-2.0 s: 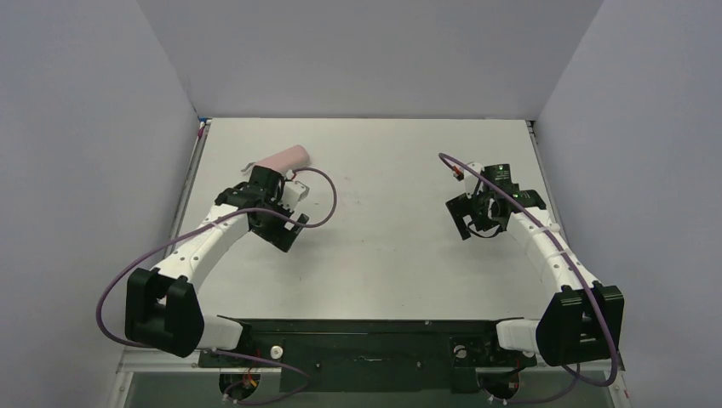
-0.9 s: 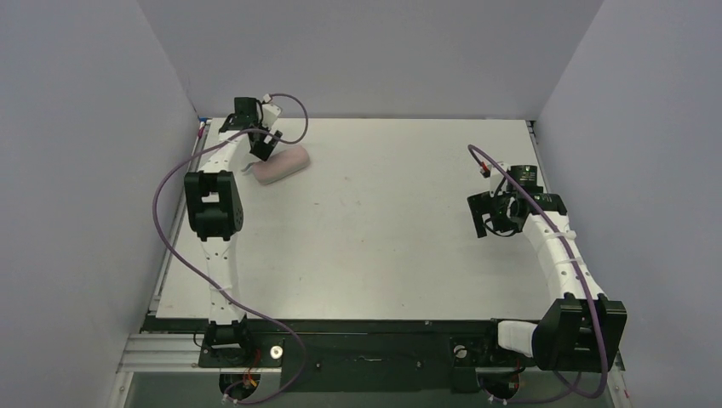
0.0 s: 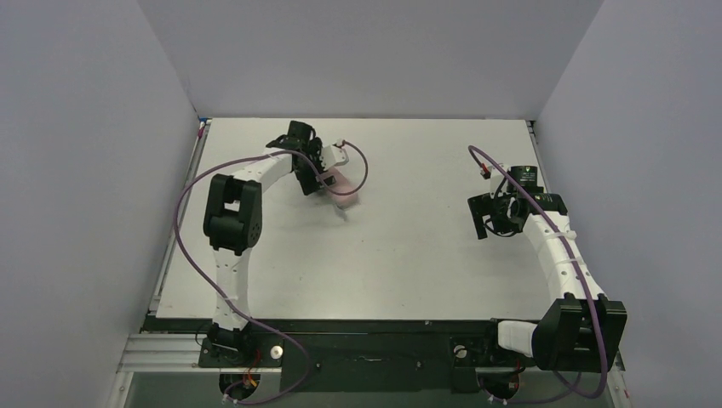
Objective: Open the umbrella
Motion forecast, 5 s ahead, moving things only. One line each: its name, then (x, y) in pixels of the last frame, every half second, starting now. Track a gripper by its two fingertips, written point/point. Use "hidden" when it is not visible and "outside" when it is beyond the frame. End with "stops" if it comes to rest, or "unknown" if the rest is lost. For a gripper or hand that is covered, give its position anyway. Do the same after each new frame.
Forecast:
pink zippered case: (336, 186) (359, 198) (384, 220) (400, 235) (393, 237) (391, 236) (393, 236) (394, 237) (394, 237) (396, 237) (398, 241)
robot's left gripper: (307, 165)/(317, 191) (336, 180)/(337, 207) (371, 197)/(373, 224) (313, 186)/(333, 206) (323, 228)/(340, 250) (352, 266)/(360, 287) (361, 266)/(369, 283) (357, 256)/(364, 270) (362, 249)/(367, 263) (366, 251)/(367, 253) (365, 246)/(366, 248)
robot's right gripper: (479, 233)/(513, 223) (476, 233)/(510, 224) (458, 234)/(489, 227) (412, 250)/(434, 241) (382, 259)/(401, 249) (393, 223)/(413, 214) (391, 214)/(414, 202) (393, 221)/(409, 211) (394, 221)/(408, 212) (400, 223)/(416, 213) (418, 233)/(432, 210)

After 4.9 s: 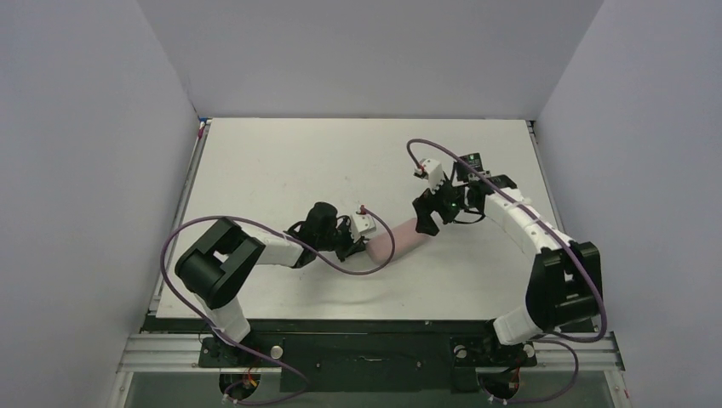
pink zippered case: (398, 241) (398, 242) (397, 242) (394, 243) (390, 246) (389, 248) (390, 248) (388, 247) (387, 247) (384, 245) (384, 238)
robot's left gripper: (365, 246)/(366, 248) (366, 245)/(367, 247) (365, 244)/(366, 247) (363, 247)/(364, 249) (361, 258)/(362, 260) (356, 259)/(358, 261) (354, 254)/(355, 255) (356, 249)/(357, 250) (354, 247)/(355, 248) (354, 244)/(355, 245) (348, 251)/(349, 252)
robot's right gripper: (416, 230)/(433, 210) (409, 254)/(407, 222) (409, 250)/(402, 223) (409, 244)/(401, 228) (405, 243)/(398, 229) (401, 245)/(396, 232) (402, 244)/(401, 231) (405, 244)/(405, 232) (388, 247)/(395, 224) (374, 251)/(385, 232) (370, 245)/(382, 230)

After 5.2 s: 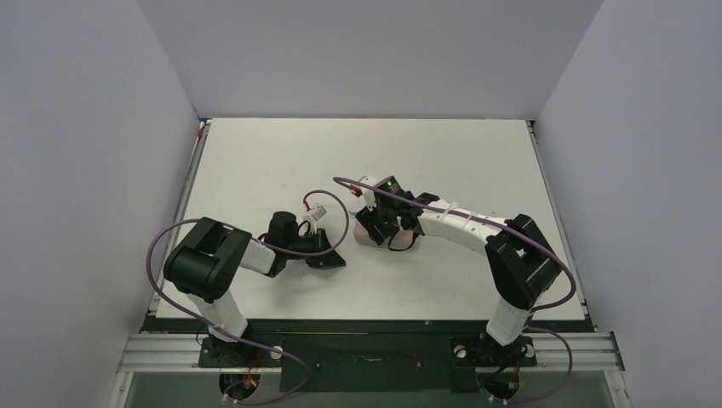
pink zippered case: (385, 233) (394, 237) (402, 240) (405, 242) (406, 243) (407, 244) (409, 245) (403, 250) (396, 255) stops
robot's left gripper: (345, 262)/(346, 262) (333, 234)/(345, 246) (355, 259)/(360, 275) (370, 246)/(374, 259) (374, 250)/(375, 255) (374, 254)/(375, 256) (383, 267)/(384, 269) (374, 255)/(375, 257) (366, 242)/(367, 243) (365, 245)/(366, 247) (373, 266)/(373, 268)
robot's right gripper: (374, 236)/(387, 223) (385, 243)/(392, 228) (396, 249)/(398, 232) (399, 252)/(399, 235) (403, 254)/(401, 237) (402, 254)/(402, 238) (400, 254)/(403, 238) (396, 251)/(403, 238) (393, 254)/(406, 240) (385, 252)/(394, 248) (380, 250)/(391, 248)

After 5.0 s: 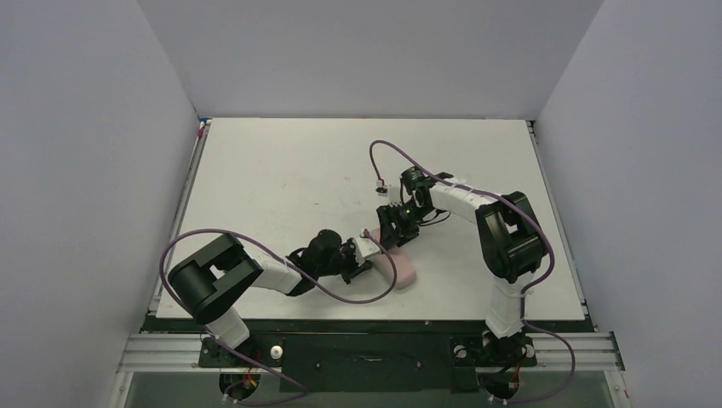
pink zippered case: (391, 258) (393, 251) (395, 246) (400, 250) (404, 254) (406, 256) (409, 255) (411, 257) (403, 271) (400, 280) (405, 280)
robot's left gripper: (372, 265)/(373, 267) (382, 275)/(383, 277) (371, 265)/(371, 267) (370, 255)/(370, 257) (371, 251)/(372, 253) (367, 255)/(367, 257) (373, 271)/(374, 273) (374, 263)/(375, 265) (370, 258)/(371, 260) stops
robot's right gripper: (381, 251)/(391, 248) (380, 235)/(391, 235) (402, 234)/(423, 234) (401, 240)/(418, 227) (386, 253)/(401, 238) (390, 249)/(394, 243) (392, 247)/(397, 242) (400, 242)/(404, 239) (402, 239)/(414, 228) (387, 266)/(401, 259) (392, 264)/(394, 263)

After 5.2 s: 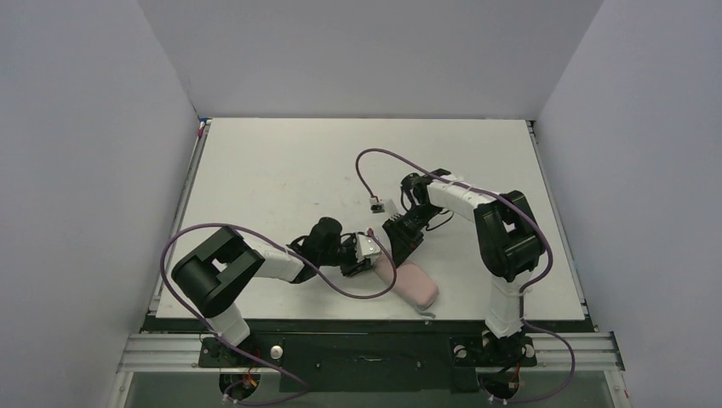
pink zippered case: (407, 281) (417, 282) (419, 278) (417, 276) (416, 276) (420, 277) (422, 278) (417, 275) (406, 260) (396, 244) (396, 242)
robot's left gripper: (371, 256)/(373, 267) (381, 269)/(381, 278) (381, 272)/(381, 274) (378, 278)/(378, 280) (372, 260)/(376, 277) (386, 268)/(387, 273) (384, 269)/(385, 272) (387, 278)/(387, 280) (392, 276)/(393, 278) (372, 248)/(382, 277) (346, 231)/(366, 257)
robot's right gripper: (395, 265)/(397, 263) (402, 269)/(403, 266) (405, 266)/(407, 263) (401, 255)/(404, 252) (402, 265)/(403, 261) (405, 264)/(407, 261) (407, 264)/(409, 261) (406, 263)/(409, 260) (394, 242)/(398, 240) (388, 229)/(402, 222) (412, 226)/(416, 225)

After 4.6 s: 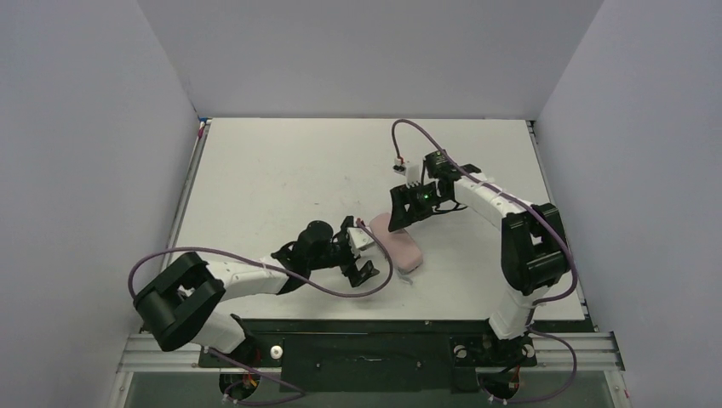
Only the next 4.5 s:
pink zippered case: (396, 242) (396, 242) (392, 243) (383, 247) (377, 244) (365, 247) (364, 247) (364, 248) (315, 244) (256, 262)
folded lavender umbrella: hidden hidden (398, 243) (392, 247) (385, 241) (371, 221) (408, 188) (439, 177) (441, 178) (433, 194)
robot's left gripper: (367, 240)/(380, 272) (341, 230)/(362, 255) (337, 229)/(360, 252) (321, 225)/(347, 244) (286, 221)/(316, 232) (280, 214)/(309, 224) (342, 196)/(364, 219) (368, 233)/(381, 259) (316, 226)/(328, 252) (246, 247)/(259, 273)
robot's right gripper: (390, 229)/(403, 223) (413, 229)/(417, 228) (394, 241)/(408, 235) (384, 252)/(399, 240) (384, 242)/(386, 241) (365, 219)/(369, 217) (415, 177)/(419, 177) (444, 177)/(448, 178) (444, 178)/(449, 178) (437, 192)/(441, 192)

